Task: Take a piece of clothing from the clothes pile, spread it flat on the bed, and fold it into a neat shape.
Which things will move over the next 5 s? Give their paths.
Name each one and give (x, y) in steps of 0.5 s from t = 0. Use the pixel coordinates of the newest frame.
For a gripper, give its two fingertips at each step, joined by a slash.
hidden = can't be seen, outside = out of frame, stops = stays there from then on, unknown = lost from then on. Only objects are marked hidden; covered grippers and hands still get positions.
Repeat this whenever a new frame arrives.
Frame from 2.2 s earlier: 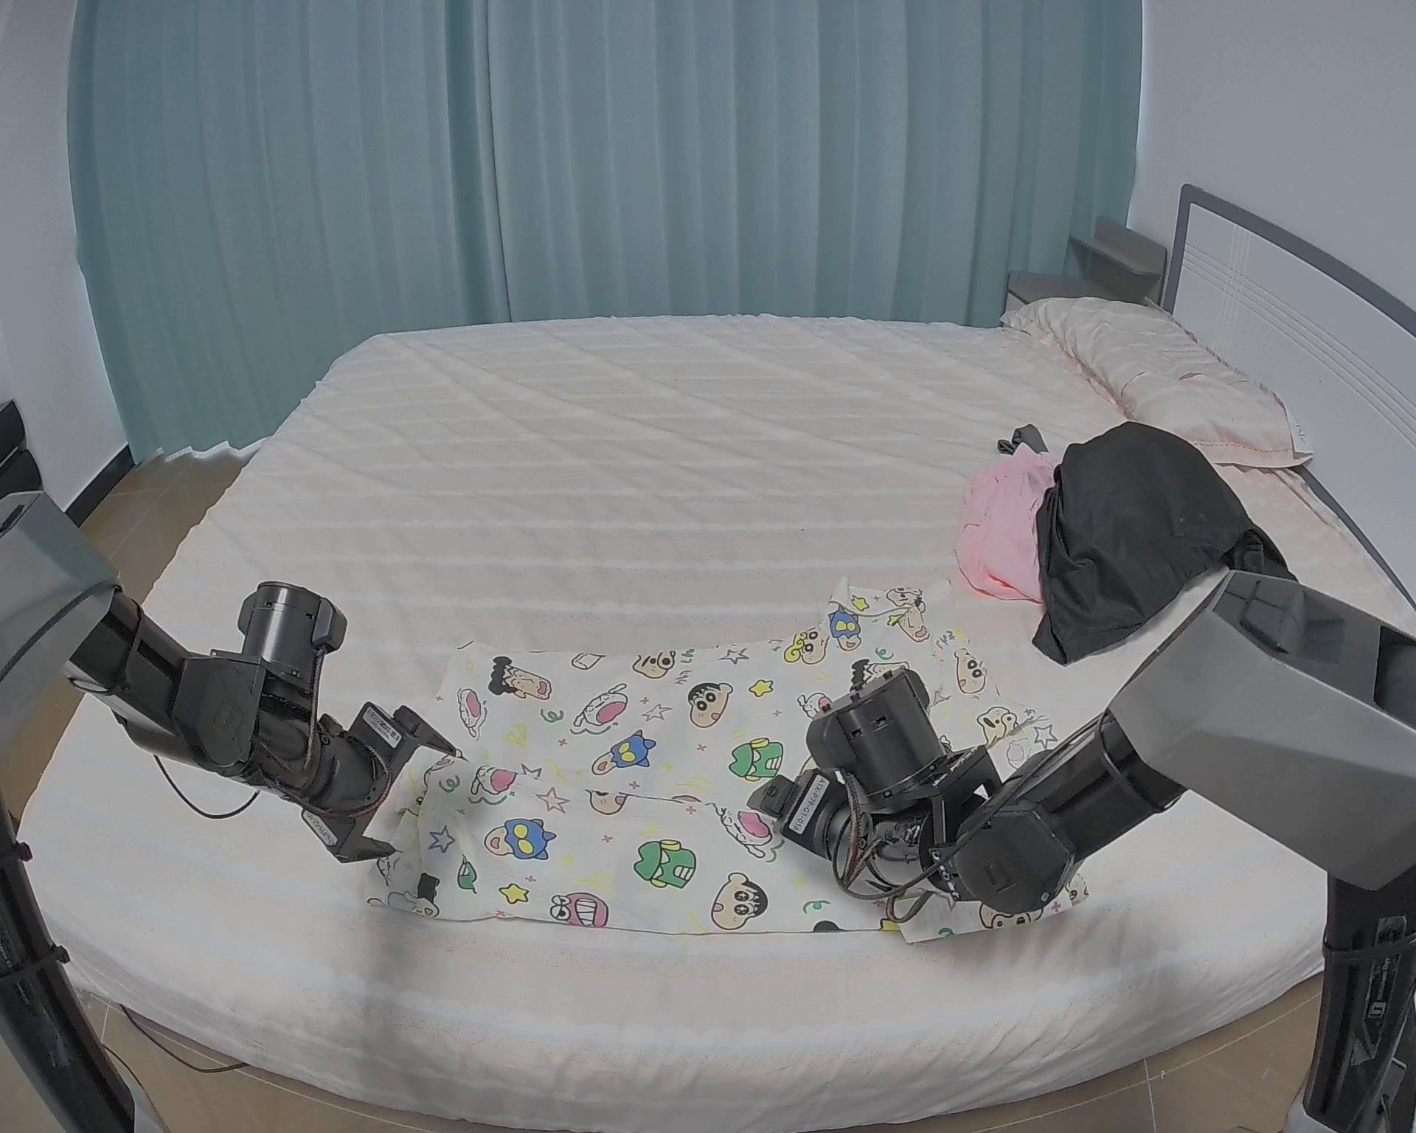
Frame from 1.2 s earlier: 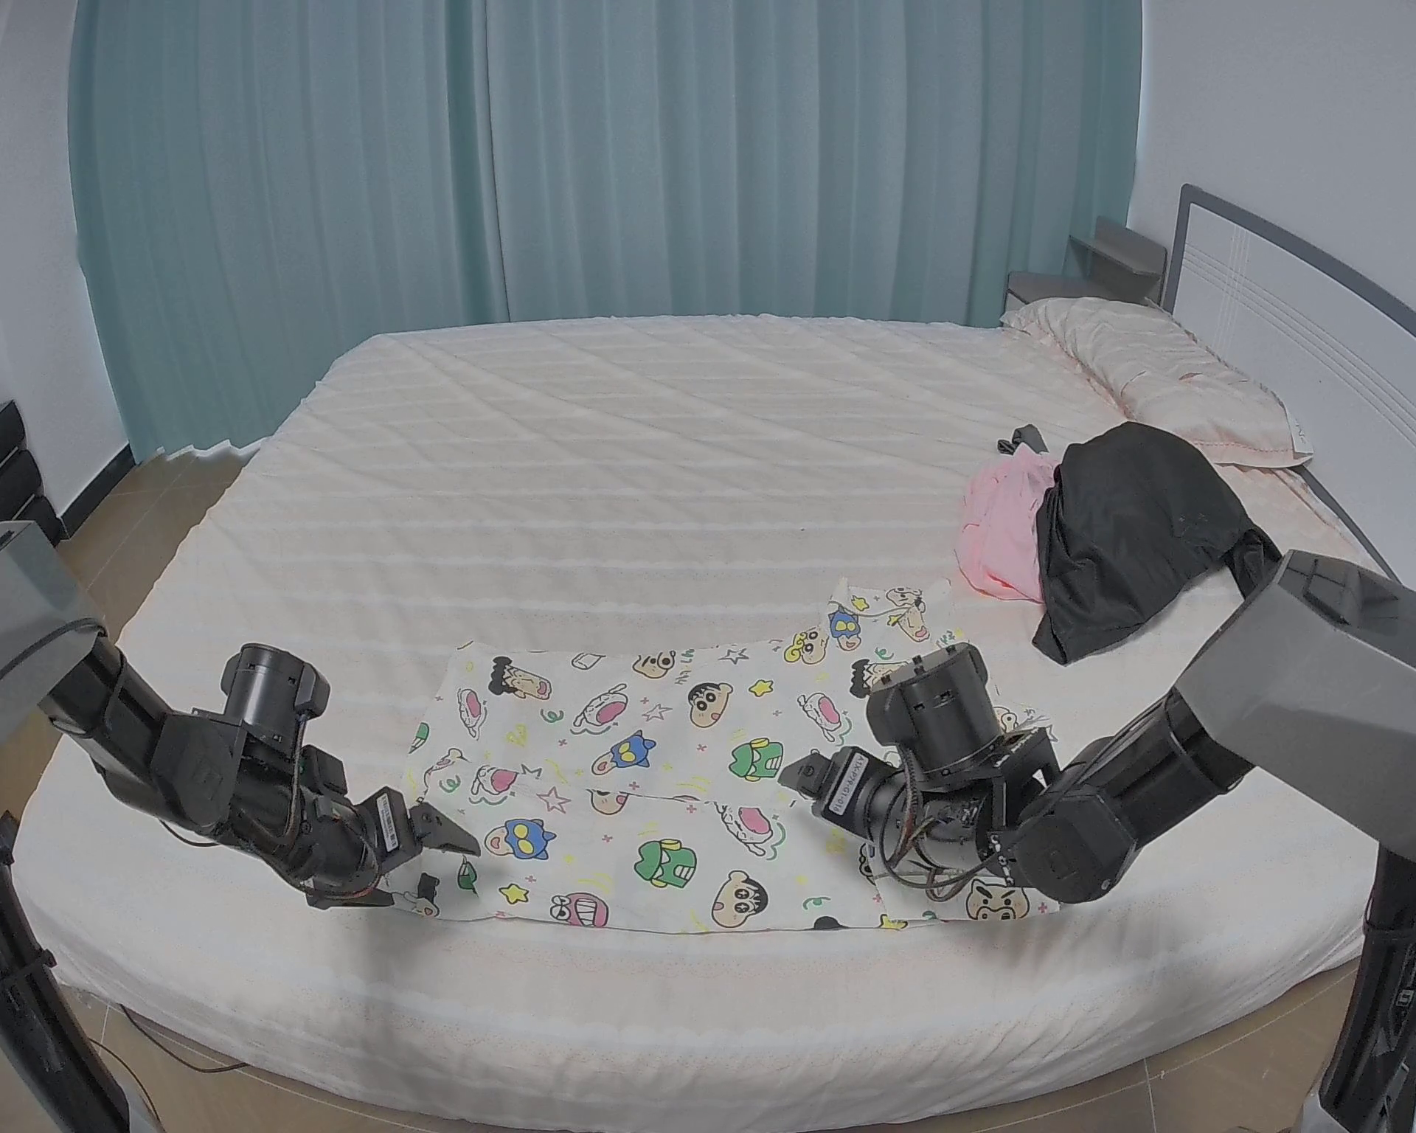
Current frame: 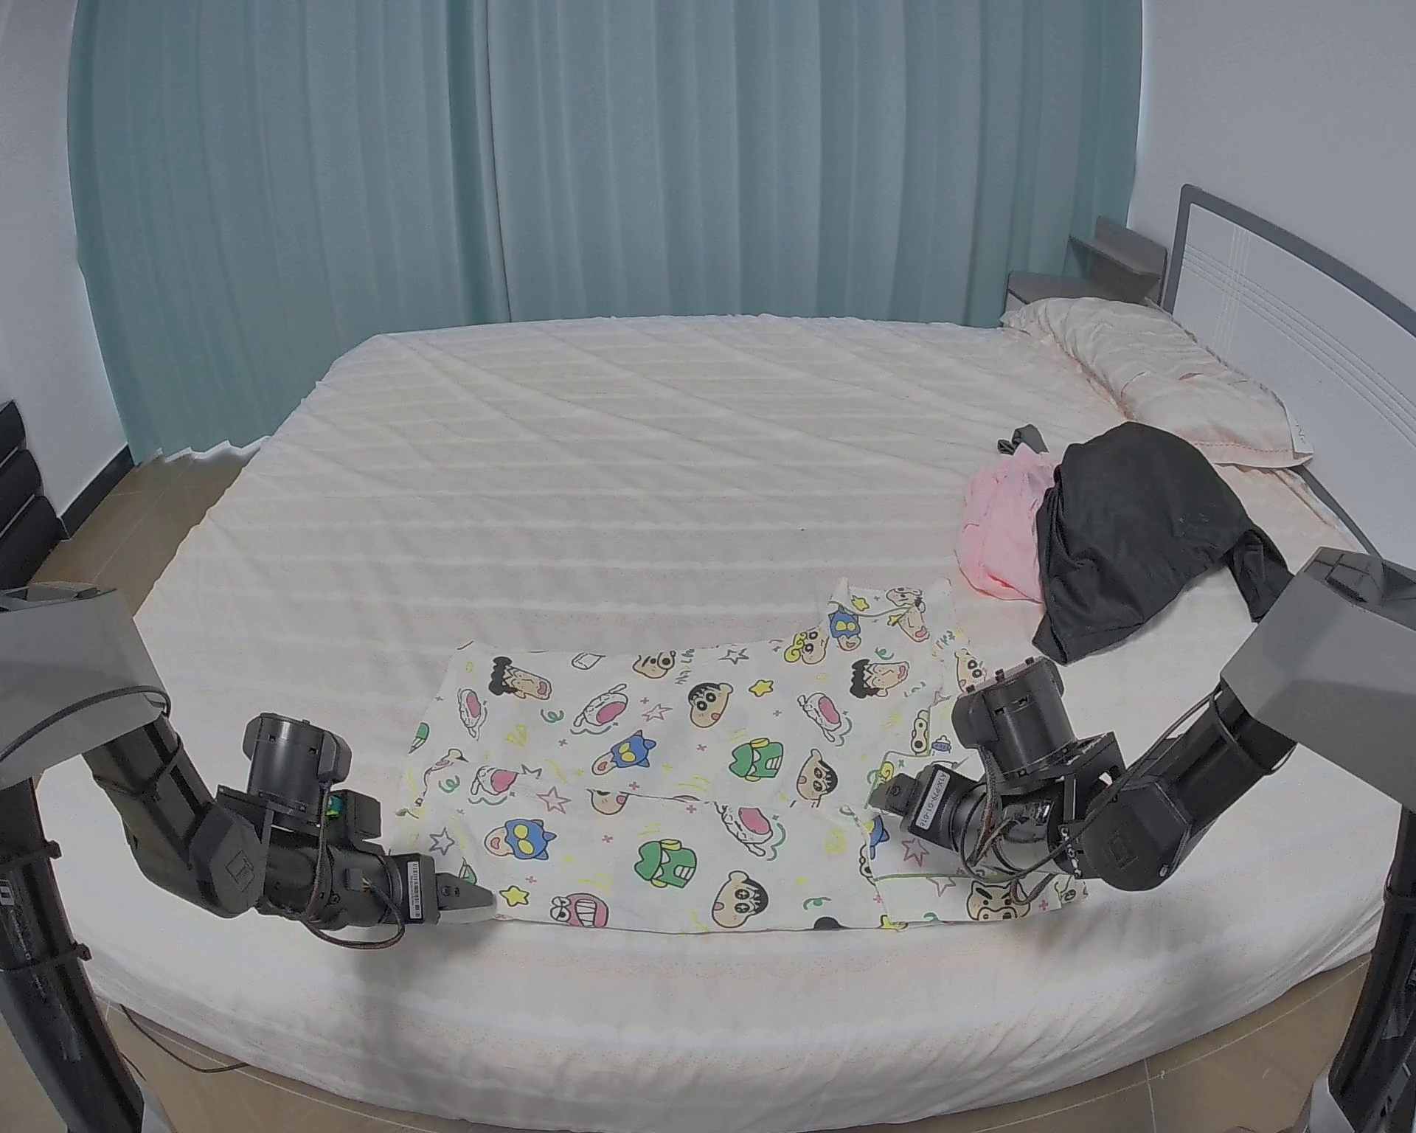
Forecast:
robot's left gripper: (413, 903)/(491, 899) (448, 903)/(452, 903) (407, 895)/(411, 895) (387, 903)/(391, 903) (384, 881)/(465, 886) (410, 898)/(485, 899) (444, 908)/(448, 908) (423, 912)/(426, 912) (392, 936)/(395, 937) (355, 892)/(389, 898) (357, 856)/(427, 858)
robot's right gripper: (880, 797)/(973, 839) (885, 799)/(977, 841) (890, 806)/(983, 846) (900, 809)/(992, 848) (900, 809)/(992, 848) (900, 806)/(991, 846) stops

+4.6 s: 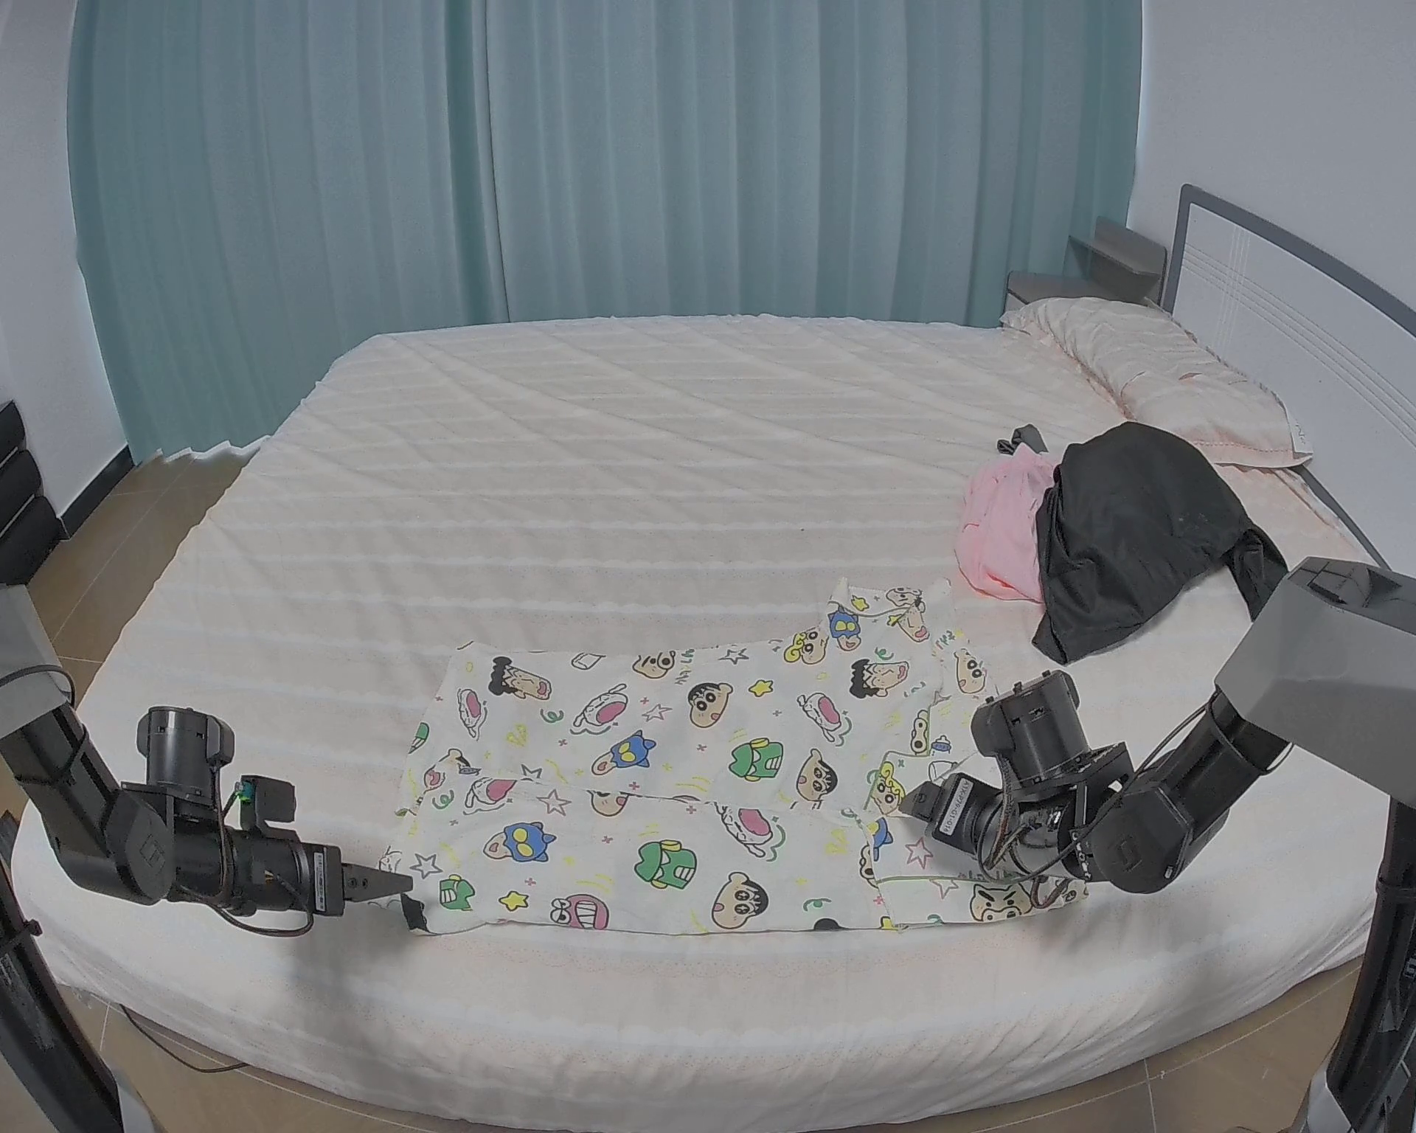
robot's left gripper: (346, 878)/(406, 885) (362, 862)/(432, 864) (408, 888)/(411, 888) (397, 910)/(400, 910) (357, 914)/(429, 921) (363, 818)/(434, 810) (333, 861)/(405, 862) (269, 851)/(337, 860) (368, 828)/(438, 823) (410, 842)/(489, 837) (413, 851)/(491, 844)
robot's right gripper: (909, 804)/(1000, 845) (910, 805)/(1000, 846) (910, 807)/(1000, 847) (913, 806)/(1002, 847) (930, 789)/(1020, 831) (973, 788)/(1057, 811) (997, 815)/(1070, 832) (990, 829)/(1062, 850) (982, 831)/(1052, 850) (975, 833)/(1044, 850) (970, 836)/(1036, 851)

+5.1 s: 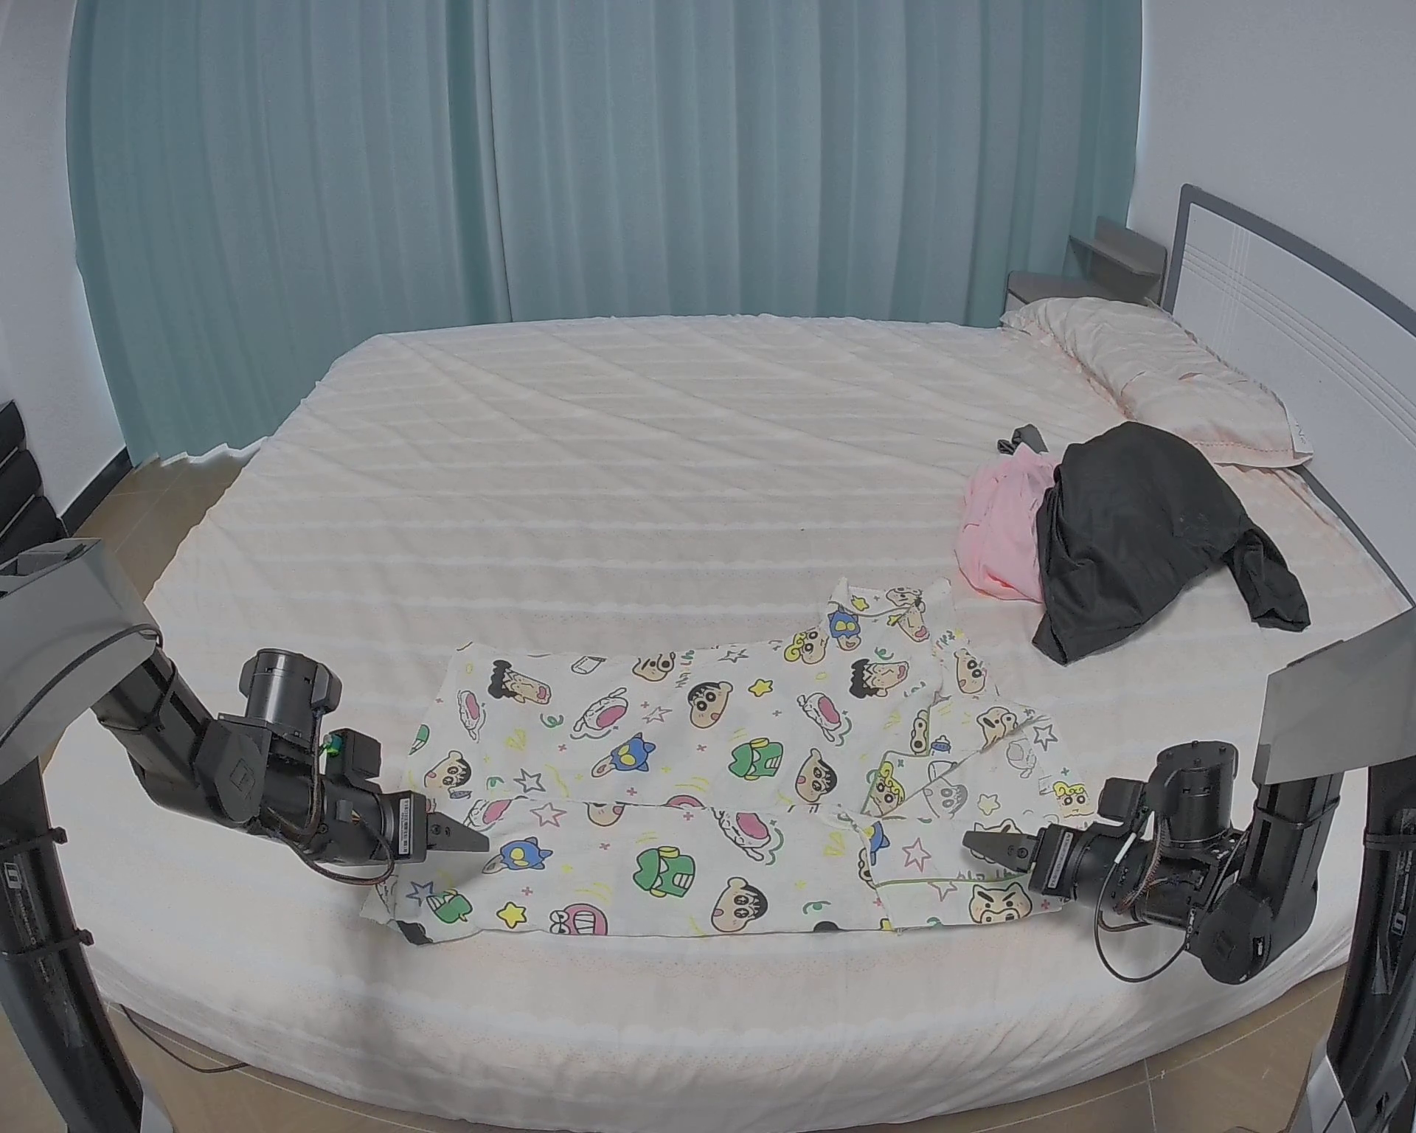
white cartoon-print shirt: (730, 790) (730, 790) (730, 790) (730, 790) (730, 790) (730, 790) (730, 790) (730, 790) (730, 790) (731, 798) (734, 840)
robot's left gripper: (417, 851)/(487, 846) (443, 865)/(447, 865) (420, 868)/(424, 868) (399, 853)/(434, 848) (408, 819)/(483, 801) (431, 833)/(474, 823) (436, 821)/(439, 820) (424, 809)/(428, 808) (378, 807)/(451, 780) (372, 780)/(434, 740) (366, 785)/(426, 746)
robot's right gripper: (969, 836)/(1035, 851) (1008, 818)/(1011, 819) (1011, 802)/(1014, 803) (1010, 805)/(1013, 806) (1008, 809)/(1011, 810) (1006, 814)/(1009, 815) (1008, 811)/(1011, 813) (1008, 814)/(1011, 815) (1006, 777)/(1064, 811) (1038, 745)/(1093, 785) (1038, 740)/(1093, 780)

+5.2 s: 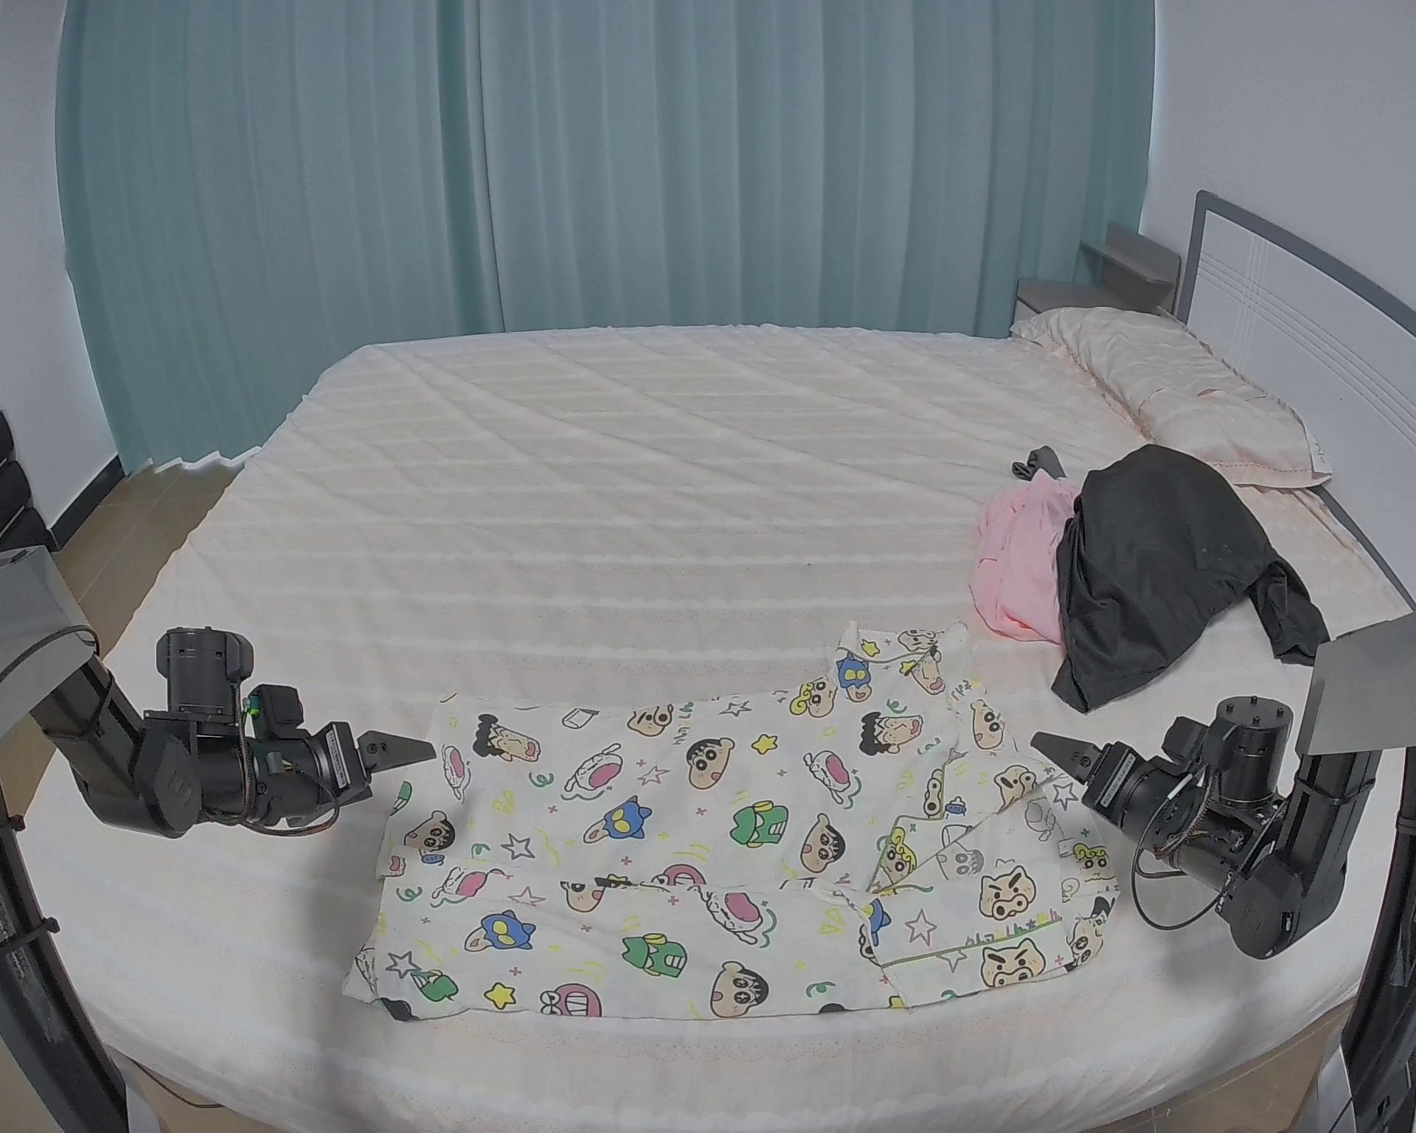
white cartoon-print shirt: (735, 854) (747, 862) (772, 868) (778, 868) (775, 864) stops
robot's left gripper: (370, 791)/(431, 754) (371, 795)/(432, 758) (378, 736)/(445, 693) (458, 739)/(525, 701) (495, 721)/(500, 718) (467, 690)/(470, 688) (463, 679)/(466, 678) (463, 692)/(466, 690) (462, 699)/(465, 697) (453, 672)/(456, 671) (456, 666)/(460, 664)
robot's right gripper: (1038, 739)/(1091, 780) (1038, 736)/(1089, 782) (1035, 740)/(1087, 785) (1029, 748)/(1081, 793) (1020, 749)/(1073, 792) (1001, 668)/(1062, 718) (975, 656)/(1044, 691) (944, 656)/(1015, 678) (973, 689)/(980, 690) (996, 663)/(1000, 664) (1002, 658)/(1006, 659)

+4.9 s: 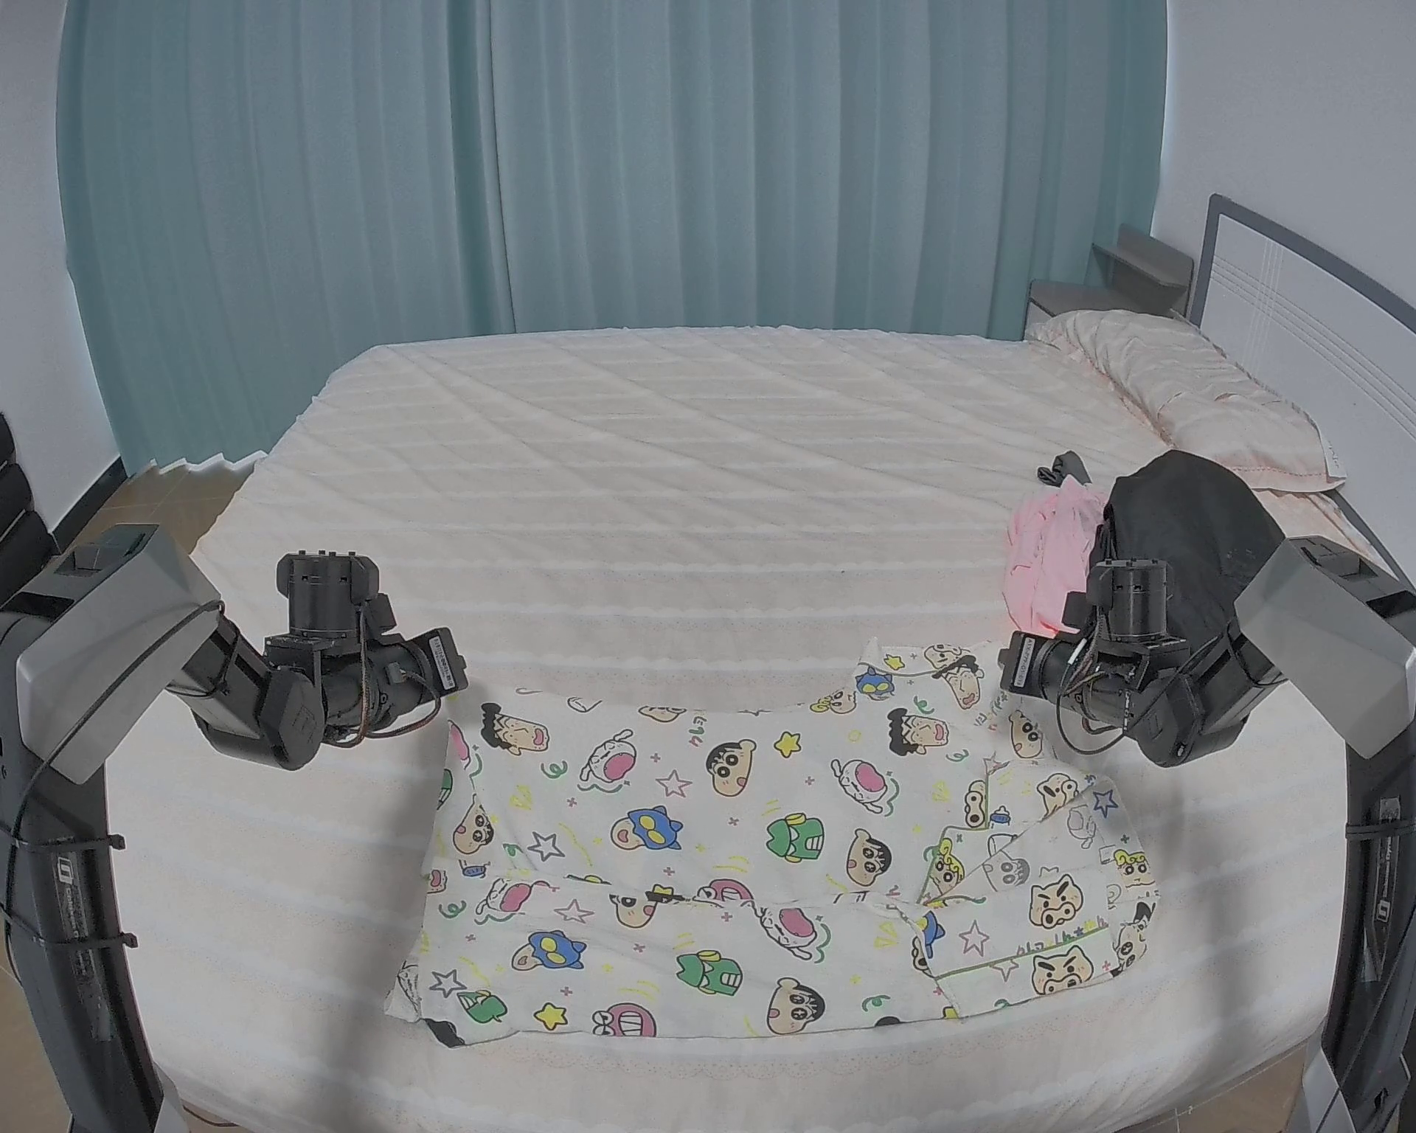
white cartoon-print shirt: (772, 856) (770, 856) (770, 856) (772, 854) (770, 843) (768, 847) (770, 863) (775, 884) (780, 905) stops
robot's left gripper: (456, 665)/(460, 664) (458, 668)/(462, 666) (459, 672)/(463, 670) (458, 663)/(461, 662) (447, 640)/(450, 639) (443, 653)/(446, 652) (422, 685)/(425, 684) (404, 774)/(408, 773) (407, 878)/(419, 879) (389, 868)/(469, 859) (391, 889)/(468, 876)
robot's right gripper: (1003, 655)/(1007, 656) (956, 661)/(1031, 676) (942, 679)/(985, 686) (981, 648)/(984, 649) (990, 630)/(994, 631) (996, 644)/(999, 645) (1019, 668)/(1022, 669) (1050, 772)/(1053, 773) (1053, 826)/(1082, 841) (1012, 788)/(1063, 839) (988, 778)/(1034, 834)

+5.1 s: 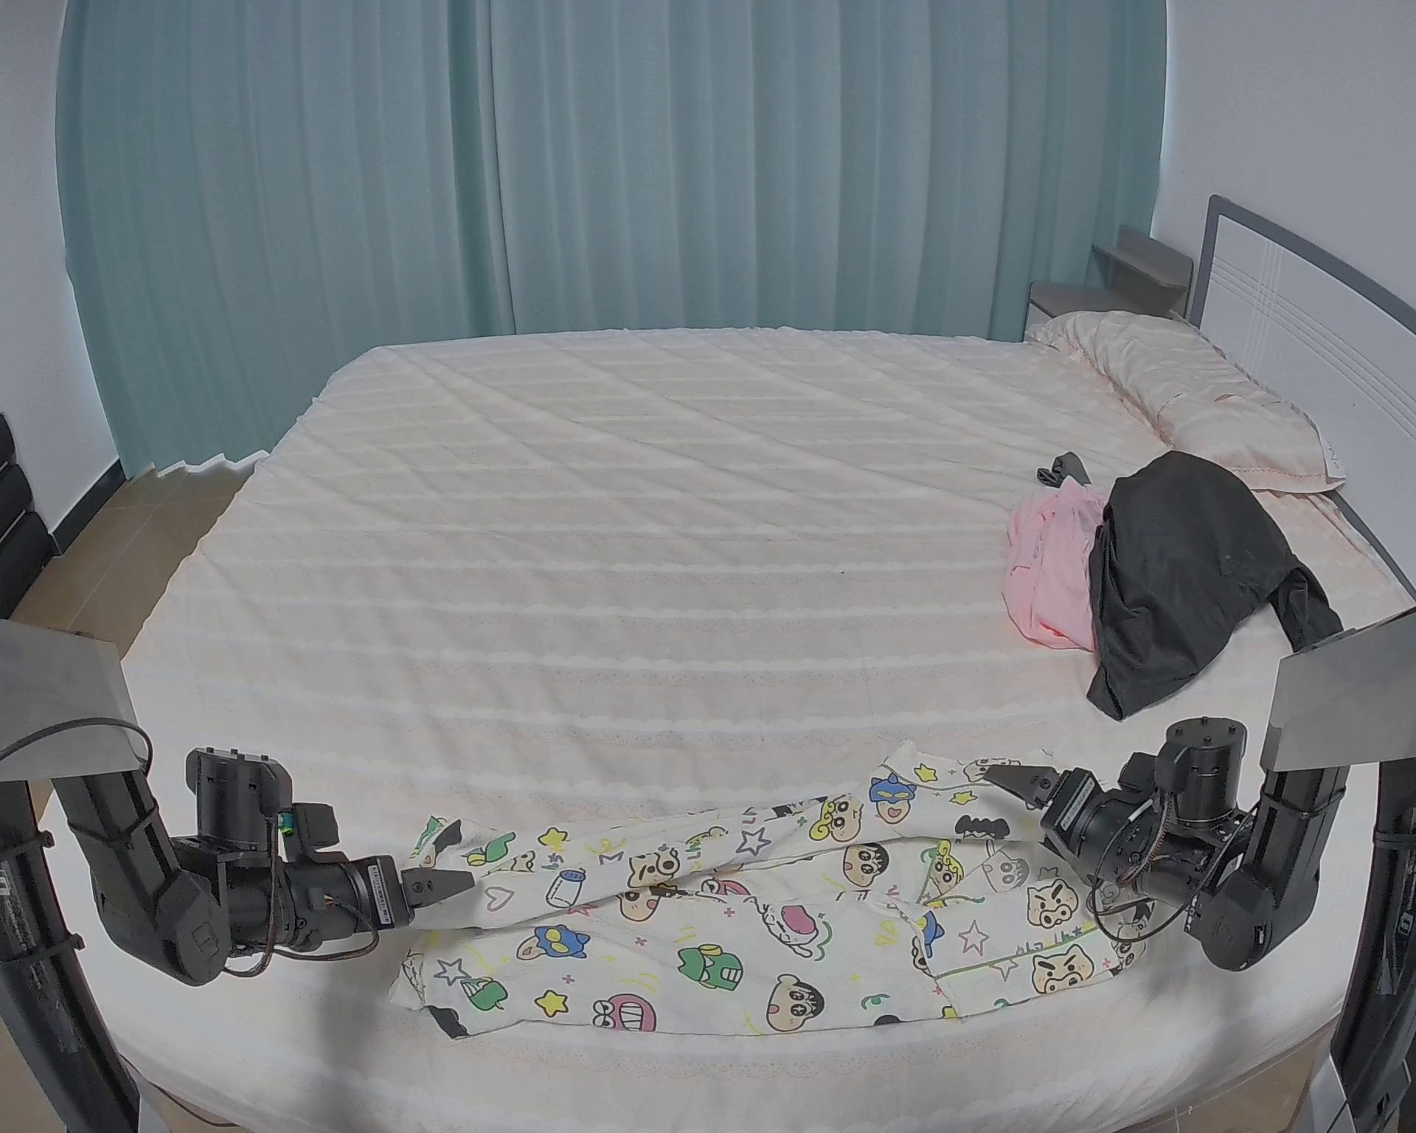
robot's left gripper: (392, 893)/(469, 879) (397, 897)/(473, 879) (398, 891)/(473, 872) (393, 880)/(467, 859) (387, 837)/(455, 803) (406, 808)/(476, 771) (410, 840)/(484, 822) (420, 861)/(496, 848) (428, 876)/(506, 869) (464, 880)/(468, 880) (450, 840)/(453, 839)
robot's right gripper: (991, 773)/(1036, 830) (1022, 801)/(1024, 804) (1077, 805)/(1079, 807) (1077, 863)/(1084, 869) (1062, 813)/(1117, 854) (1059, 817)/(1114, 859) (1057, 823)/(1112, 864) (1055, 825)/(1110, 866) (1053, 827)/(1108, 867) (1053, 827)/(1108, 867) (1064, 774)/(1119, 816)

